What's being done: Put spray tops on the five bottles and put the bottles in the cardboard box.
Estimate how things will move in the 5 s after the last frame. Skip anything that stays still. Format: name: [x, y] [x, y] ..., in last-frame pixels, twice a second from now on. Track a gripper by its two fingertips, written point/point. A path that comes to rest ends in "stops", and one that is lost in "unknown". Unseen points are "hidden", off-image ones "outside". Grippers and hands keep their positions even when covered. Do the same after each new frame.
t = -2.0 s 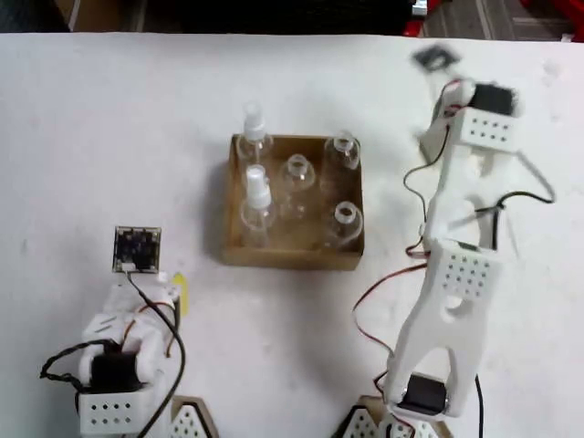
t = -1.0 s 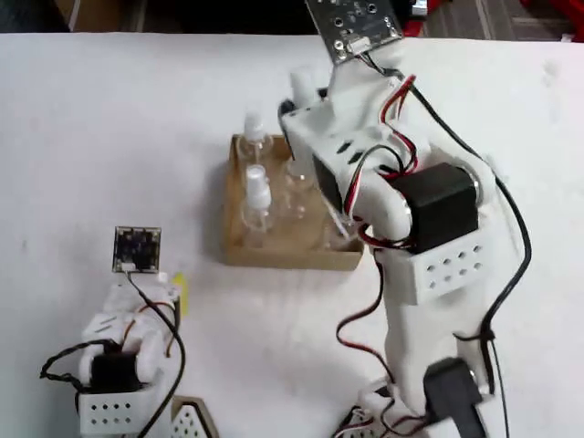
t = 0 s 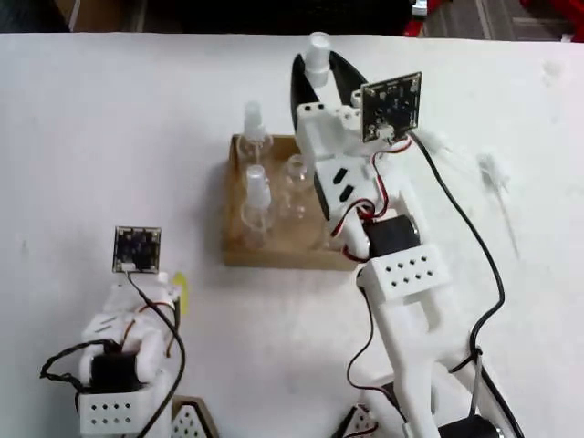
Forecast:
white spray top: [317, 66] [306, 72] [296, 79] [300, 91] [303, 108] [304, 130] [297, 144] [299, 155] [297, 161] stops
right gripper: [299, 55]/[330, 51] [289, 61]/[319, 57] [278, 68]/[308, 63] [282, 80]/[311, 74] [287, 96]/[314, 91] [289, 121]/[314, 115] [282, 134]/[307, 128] [284, 137]/[314, 127] [347, 103]/[382, 95] [448, 122]/[470, 121] [453, 137]/[474, 130]

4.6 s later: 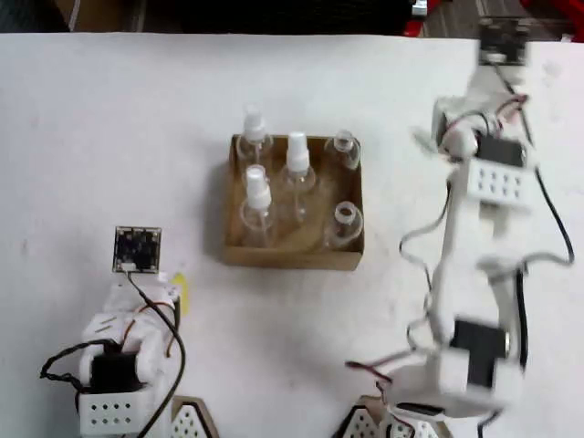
white spray top: [433, 145] [433, 145] [433, 145] hidden hidden hidden hidden [397, 91] [378, 26] [358, 35] [367, 35]
right gripper: [468, 126]/[488, 126] [449, 139]/[470, 131] [431, 152]/[453, 136] [427, 154]/[441, 140] [456, 121]/[470, 113] [461, 118]/[483, 115] [418, 118]/[447, 115] [378, 88]/[411, 86] [360, 16]/[392, 18] [343, 18]/[371, 20] [354, 18]/[380, 22]

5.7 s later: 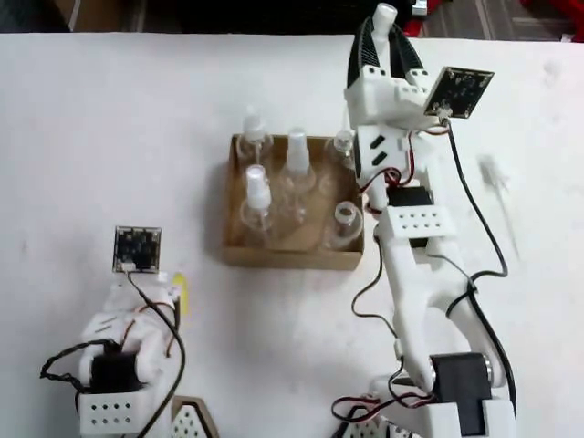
white spray top: [380, 36] [378, 44] [375, 56] [371, 78] [354, 106] [345, 126] [346, 142] [347, 155] stops
right gripper: [369, 17]/[393, 24] [368, 26]/[392, 32] [366, 39]/[389, 45] [363, 61]/[385, 67] [344, 89]/[365, 92] [334, 104]/[358, 104] [337, 111]/[364, 108] [340, 114]/[370, 108] [425, 84]/[442, 80] [504, 112]/[515, 112] [515, 149]/[530, 150]

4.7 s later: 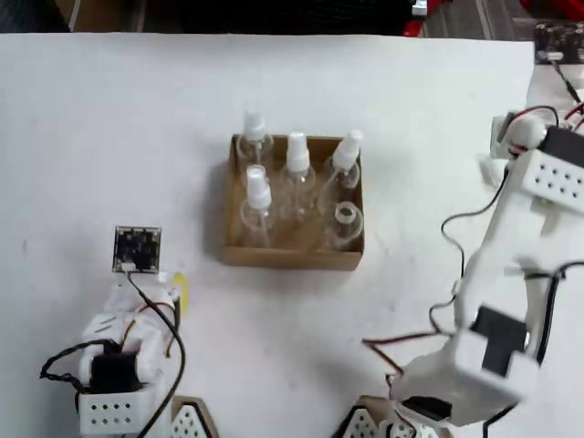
right gripper: [520, 141]/[533, 143] [512, 154]/[529, 155] [505, 167]/[525, 167] [502, 166]/[523, 165] [497, 169]/[519, 165] [490, 175]/[511, 169] [484, 181]/[504, 172] [485, 180]/[501, 172] [490, 173]/[506, 166] [533, 142]/[549, 137] [526, 146]/[551, 145]

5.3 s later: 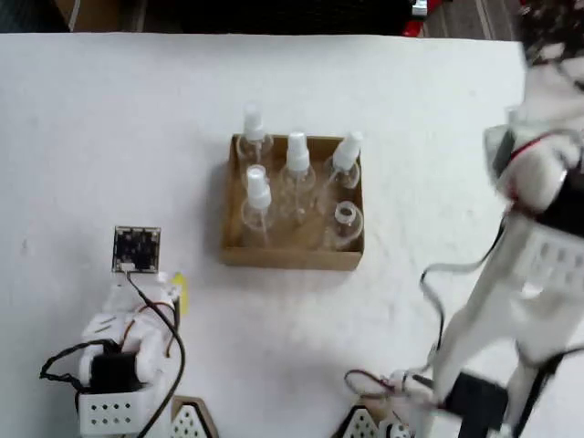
white spray top: hidden hidden [429, 96] [340, 112] [335, 120] [330, 127] [331, 145] [344, 175] [348, 197] [350, 202] [347, 203]
right gripper: [522, 148]/[552, 151] [451, 146]/[484, 141] [412, 82]/[446, 83] [322, 101]/[349, 91] [317, 110]/[342, 99] [312, 119]/[335, 107] [314, 136]/[336, 126] [329, 163]/[352, 157] [334, 178]/[368, 169] [338, 175]/[387, 165] [379, 170]/[419, 166]

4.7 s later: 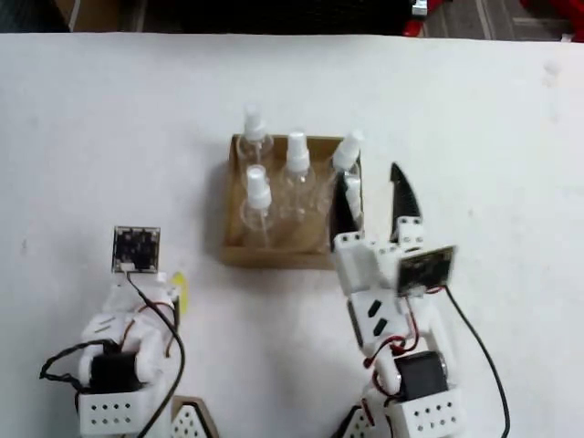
left gripper: [173, 279]/[180, 275] [173, 279]/[180, 275] [173, 279]/[180, 275] [173, 279]/[180, 275] [173, 279]/[180, 275] [173, 279]/[180, 275] [175, 295]/[181, 291] stops
right gripper: [341, 172]/[394, 162] [395, 180]/[425, 177] [421, 208]/[431, 208] [389, 247]/[398, 247] [366, 257]/[374, 257] [368, 294]/[376, 294] [369, 303]/[377, 303] stops

